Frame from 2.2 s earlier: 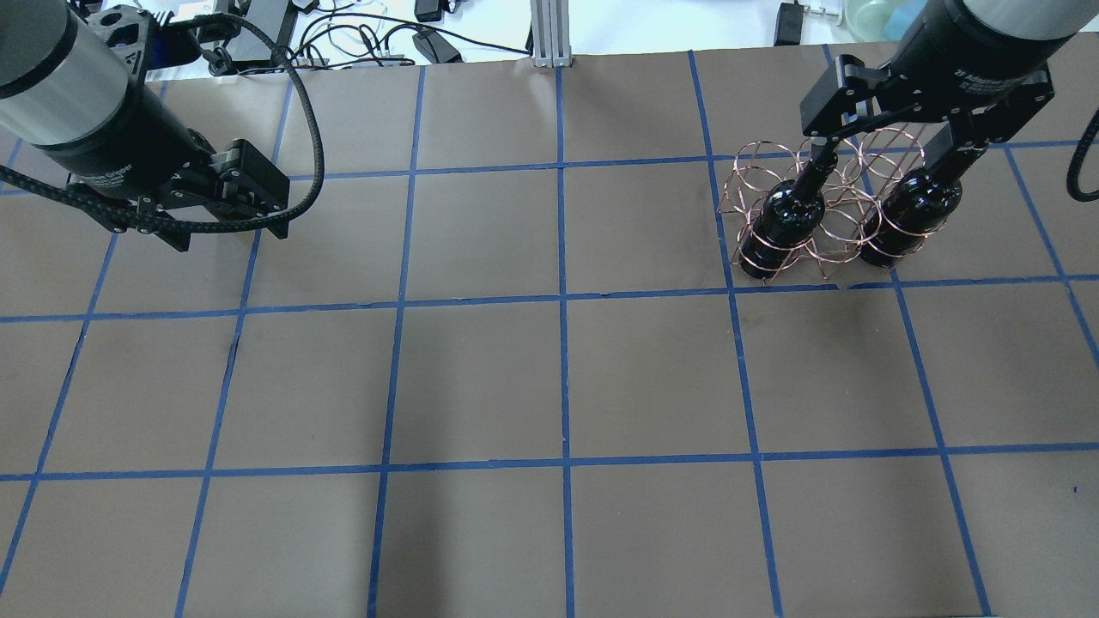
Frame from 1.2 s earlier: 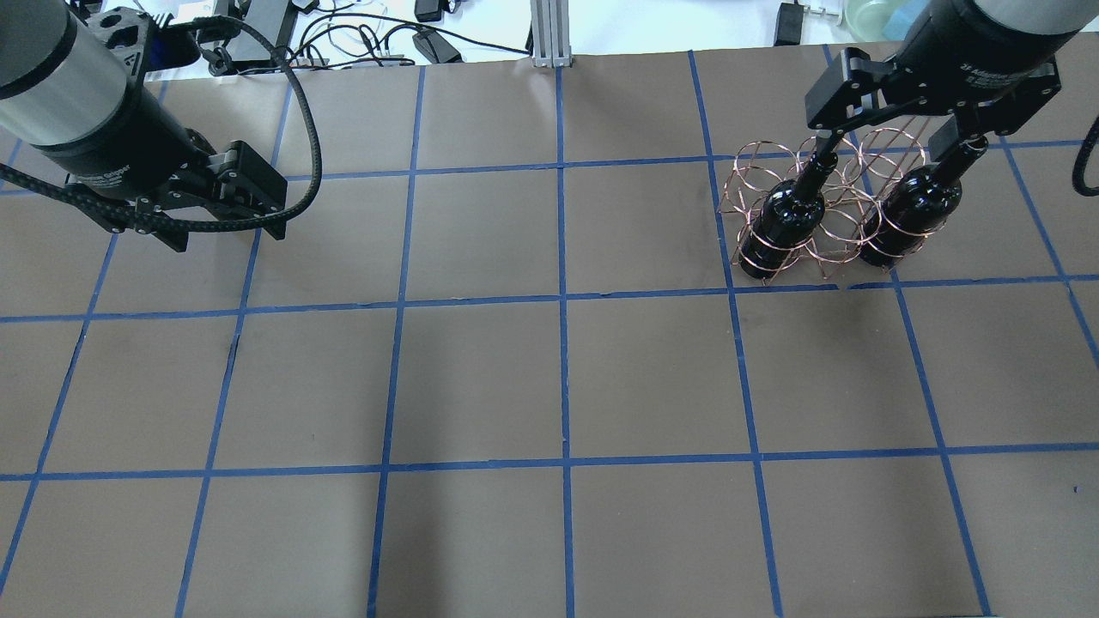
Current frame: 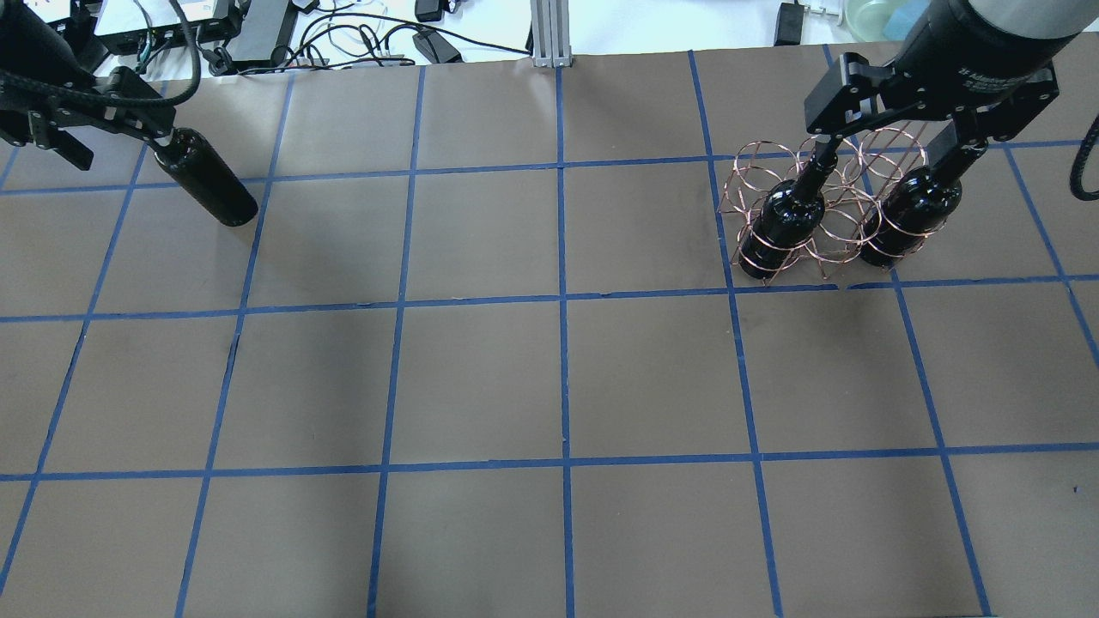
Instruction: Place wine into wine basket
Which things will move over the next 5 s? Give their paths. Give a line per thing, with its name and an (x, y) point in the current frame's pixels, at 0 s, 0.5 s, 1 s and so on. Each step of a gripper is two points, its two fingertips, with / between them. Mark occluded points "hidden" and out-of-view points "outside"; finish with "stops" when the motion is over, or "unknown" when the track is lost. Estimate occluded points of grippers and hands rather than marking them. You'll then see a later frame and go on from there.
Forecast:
dark wine bottle: (199, 168) (199, 168) (199, 168) (199, 168) (199, 168) (199, 168) (209, 164) (229, 157) (250, 150) (340, 178) (441, 228)
robot's left gripper: (92, 162)/(175, 156) (69, 120)/(143, 115) (96, 110)/(162, 107) (107, 112)/(170, 109) (117, 119)/(178, 116) (134, 128)/(174, 126) (148, 137)/(169, 136) (148, 123)/(171, 122) (203, 116)/(228, 113) (299, 138)/(324, 133) (413, 203)/(440, 198)

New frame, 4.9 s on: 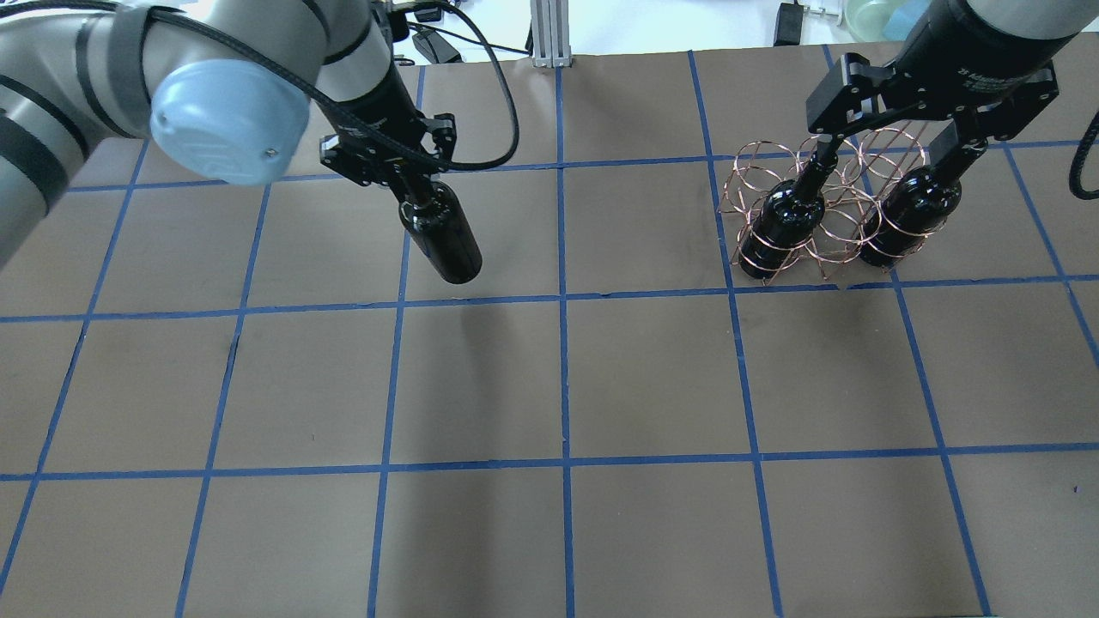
dark wine bottle: (436, 223) (480, 264) (509, 291) (512, 293) (513, 293) (518, 294) stops
robot's left gripper: (401, 194)/(427, 189) (469, 253)/(495, 250) (484, 263)/(510, 259) (485, 263)/(511, 259) (486, 263)/(512, 260) (470, 252)/(524, 244) (418, 191)/(499, 173) (286, 144)/(367, 119) (147, 150)/(232, 136) (125, 170)/(209, 158) (125, 179)/(208, 169)
robot's right gripper: (826, 152)/(931, 157) (827, 153)/(931, 158) (827, 153)/(931, 158) (827, 154)/(931, 158) (827, 154)/(932, 159) (828, 154)/(932, 159) (816, 154)/(921, 162) (700, 173)/(801, 188) (524, 213)/(613, 222) (489, 238)/(568, 243) (492, 253)/(568, 258)

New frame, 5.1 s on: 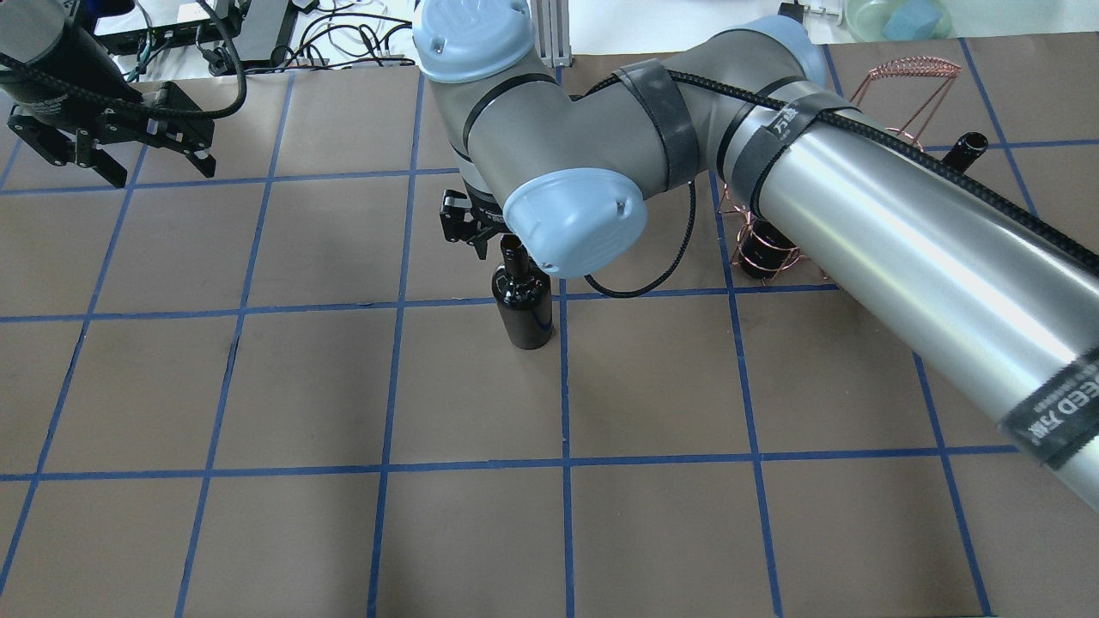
dark wine bottle: (522, 295) (522, 295) (522, 295) (529, 283) (633, 257) (781, 238) (910, 218) (955, 175) (921, 153) (898, 154) (889, 153)
robot's left gripper: (125, 180)/(208, 170) (126, 190)/(209, 180) (127, 197)/(210, 187) (128, 201)/(210, 190) (132, 198)/(215, 186) (185, 190)/(273, 176) (238, 200)/(329, 188) (245, 216)/(335, 205) stops
robot's right gripper: (492, 252)/(567, 257) (493, 254)/(560, 258) (499, 260)/(543, 263) (508, 254)/(534, 255) (608, 215)/(639, 214) (799, 193)/(839, 191) (948, 164)/(990, 160) (1000, 110)/(1039, 108) (965, 94)/(999, 90) (941, 97)/(972, 92) (932, 97)/(962, 93)

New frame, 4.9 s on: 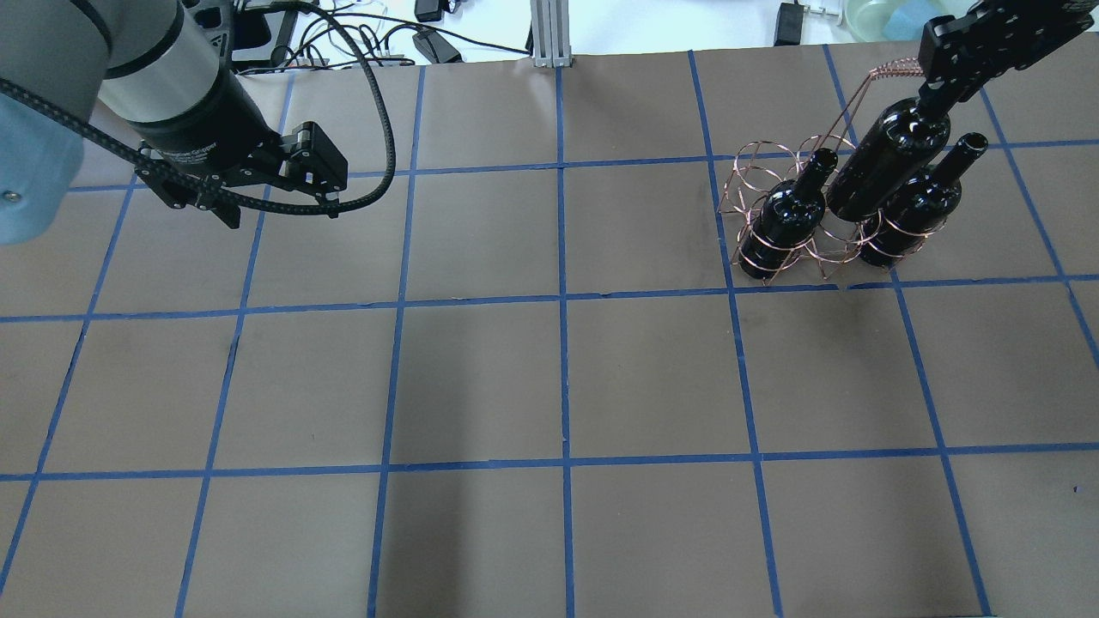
dark wine bottle: (890, 151) (883, 163) (877, 171) (869, 184) (859, 200) stops
robot's right gripper: (933, 96)/(963, 92) (921, 111)/(950, 108) (913, 115)/(941, 111) (902, 133)/(929, 130) (891, 151)/(917, 149) (882, 155)/(909, 153) (882, 124)/(951, 117) (860, 110)/(955, 104) (792, 143)/(893, 137) (781, 152)/(881, 144) (771, 152)/(870, 145)

